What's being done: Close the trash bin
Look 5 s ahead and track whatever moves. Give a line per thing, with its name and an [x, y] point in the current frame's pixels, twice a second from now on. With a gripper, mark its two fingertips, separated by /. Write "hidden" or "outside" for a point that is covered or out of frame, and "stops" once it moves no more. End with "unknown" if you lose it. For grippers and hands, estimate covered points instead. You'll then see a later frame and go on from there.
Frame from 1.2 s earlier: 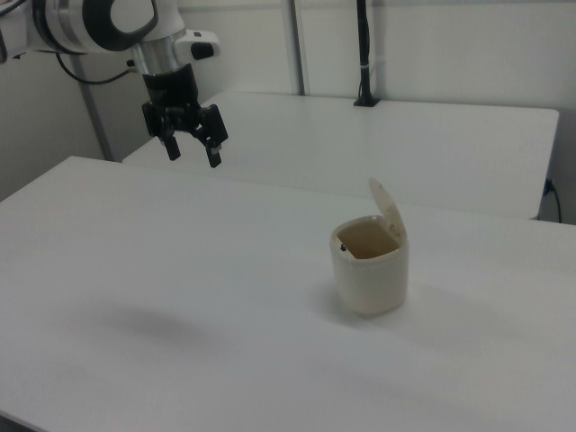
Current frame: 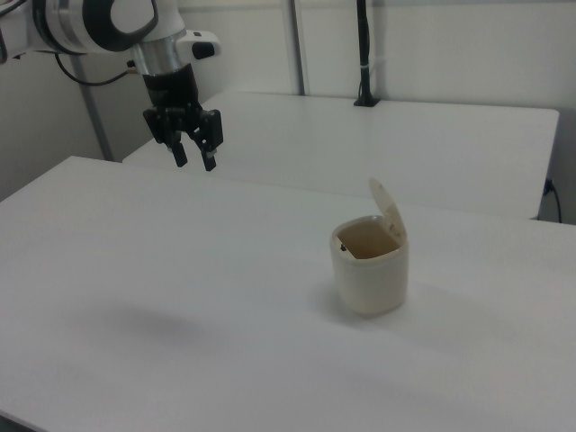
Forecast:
cream trash bin lid: [388, 210] [388, 210] [388, 210] [388, 210] [388, 210] [387, 211] [383, 214] [378, 218] [372, 231] [369, 237] [369, 237]
gripper: [213, 168]/[184, 164] [201, 172]/[197, 171] [219, 170]/[219, 170] [295, 139]/[295, 139] [380, 140]/[380, 140] [402, 167]/[401, 167] [402, 180]/[402, 180] [379, 212]/[379, 212] [354, 237]/[353, 237] [354, 238]/[353, 238] [301, 199]/[300, 199]

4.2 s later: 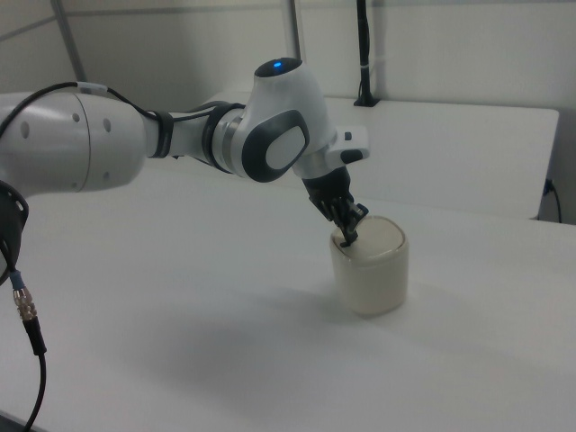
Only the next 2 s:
gripper: [354, 239]/[354, 239] [344, 226]/[343, 226] [253, 184]/[252, 183] [195, 169]/[189, 168] [210, 166]/[173, 163]

